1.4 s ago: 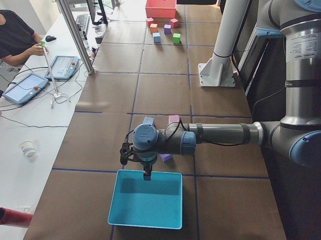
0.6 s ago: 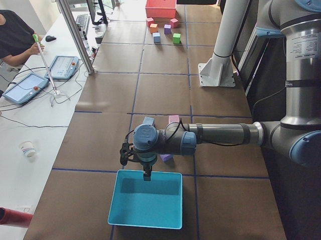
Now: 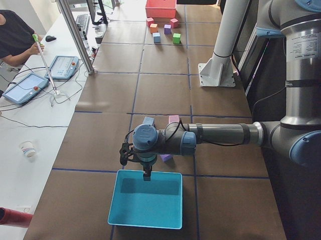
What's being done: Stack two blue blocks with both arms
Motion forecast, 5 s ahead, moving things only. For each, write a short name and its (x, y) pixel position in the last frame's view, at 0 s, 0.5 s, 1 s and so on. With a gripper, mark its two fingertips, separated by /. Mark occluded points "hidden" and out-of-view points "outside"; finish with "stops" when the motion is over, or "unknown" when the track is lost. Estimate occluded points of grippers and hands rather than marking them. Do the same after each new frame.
light blue block: (156, 37) (156, 37) (156, 37) (156, 37) (156, 37) (156, 37) (156, 37) (156, 37) (155, 36) (153, 35) (151, 45)
robot's left gripper: (149, 176)/(150, 157) (148, 175)/(149, 156) (148, 174)/(149, 155) (147, 173)/(149, 155) (147, 173)/(149, 155) (147, 173)/(149, 155) (147, 173)/(148, 154) (147, 173)/(148, 154) (146, 172)/(148, 153) stops
robot's right gripper: (163, 0)/outside outside (154, 0)/outside (153, 14)/(152, 11) (152, 26)/(151, 22) (155, 34)/(154, 29) (156, 38)/(155, 33) (157, 39)/(155, 35) (156, 39)/(155, 35) (152, 36)/(151, 33) (152, 47)/(152, 44)

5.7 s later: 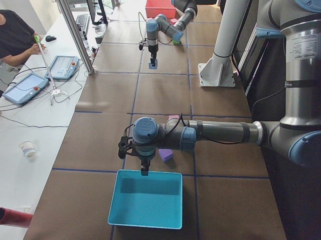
light blue block: (153, 64) (153, 66) (154, 68) (154, 69) (154, 71) (154, 71) (154, 71) hidden hidden hidden (154, 71)
robot's left gripper: (146, 171)/(148, 152) (147, 171)/(148, 153) (147, 171)/(149, 153) (147, 171)/(149, 152) (147, 171)/(149, 152) (146, 171)/(148, 152) (146, 167)/(148, 148) (145, 145)/(149, 128) (152, 115)/(156, 101) (150, 108)/(153, 97) (144, 119)/(147, 108)
robot's right gripper: (153, 66)/(154, 62) (154, 71)/(154, 67) (154, 72)/(155, 67) (154, 72)/(155, 68) (153, 73)/(154, 66) (152, 71)/(154, 64) (150, 58)/(152, 51) (144, 34)/(145, 27) (145, 16)/(144, 11) (149, 5)/(148, 1) (153, 2)/outside

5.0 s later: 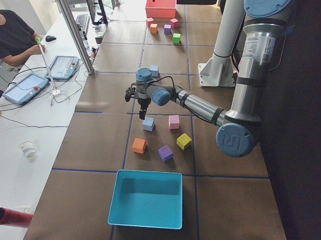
light blue block: (148, 124) (148, 124) (148, 124) (148, 124) (149, 122) (150, 108) (149, 89) (148, 70) (149, 61) (150, 61) (152, 63)
robot's left gripper: (144, 119)/(147, 107) (145, 124)/(148, 113) (147, 126)/(150, 116) (148, 128)/(152, 118) (148, 127)/(151, 120) (150, 110)/(152, 104) (149, 84)/(150, 78) (148, 68)/(148, 64) (149, 62)/(150, 58) (150, 64)/(151, 59) (151, 65)/(152, 61)

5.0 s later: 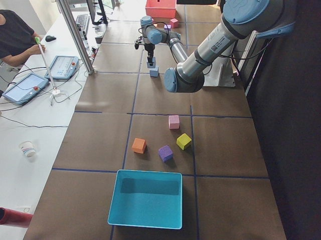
robot's left gripper: (151, 65)/(152, 61) (153, 66)/(154, 61) (153, 67)/(154, 62) (152, 66)/(153, 59) (153, 60)/(155, 52) (152, 75)/(156, 66) (144, 103)/(149, 91) (137, 144)/(143, 129) (141, 174)/(146, 156) (145, 178)/(148, 159) (145, 179)/(148, 161)

